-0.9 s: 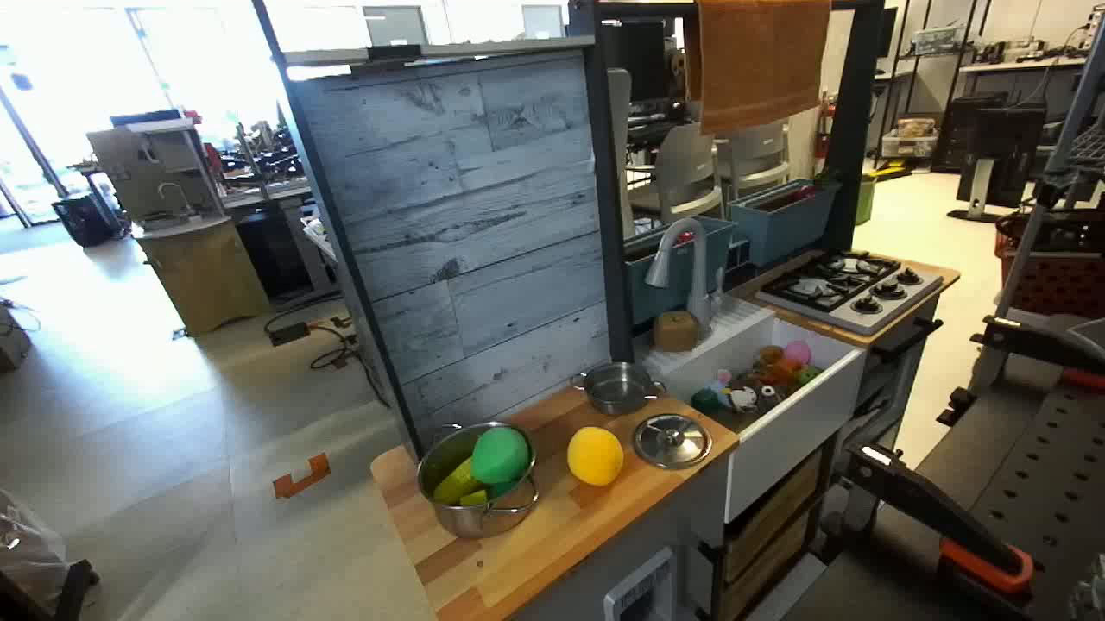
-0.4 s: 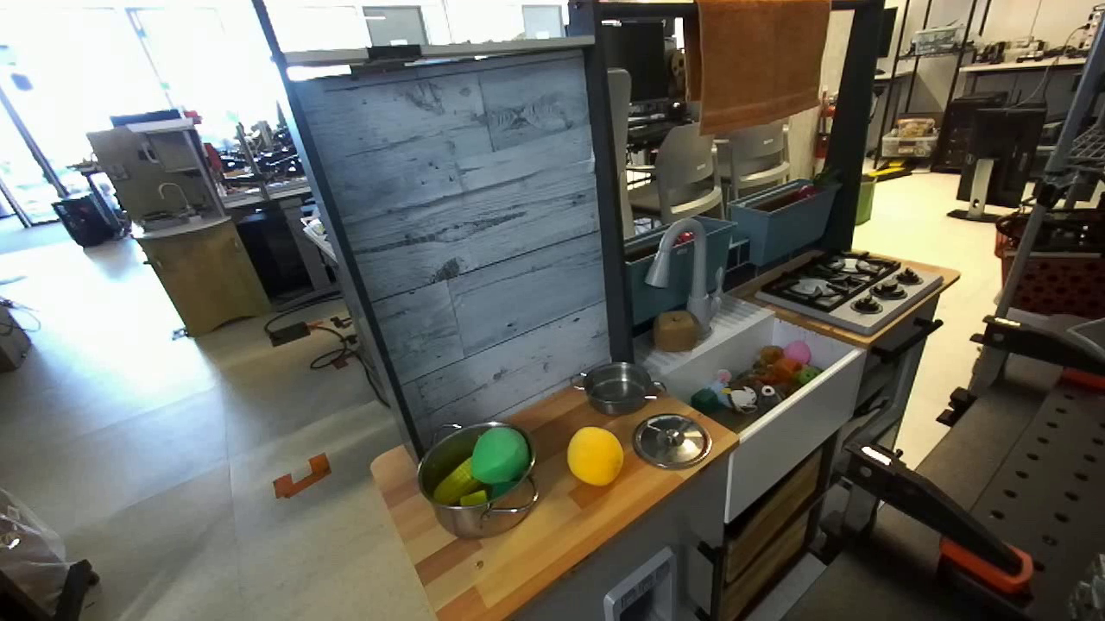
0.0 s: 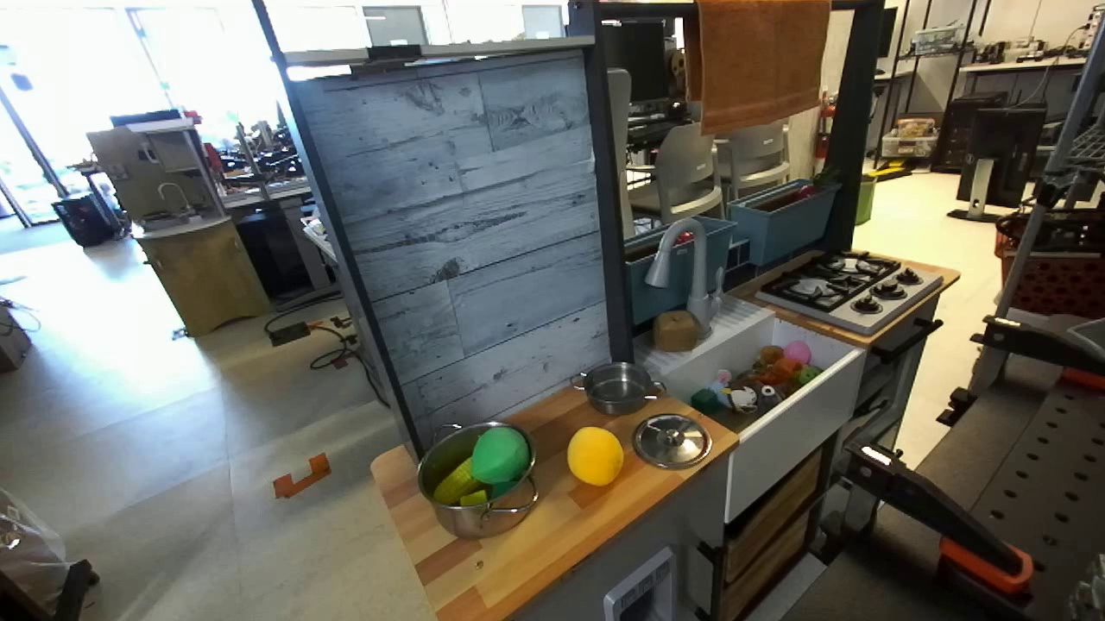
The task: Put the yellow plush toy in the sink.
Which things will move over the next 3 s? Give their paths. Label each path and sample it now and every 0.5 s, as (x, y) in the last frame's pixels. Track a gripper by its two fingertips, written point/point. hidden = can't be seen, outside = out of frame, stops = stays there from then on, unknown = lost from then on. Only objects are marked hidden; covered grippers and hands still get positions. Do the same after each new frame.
gripper: outside outside outside outside (722, 132)/(673, 156) (673, 197)/(631, 230) (628, 259)/(589, 298)

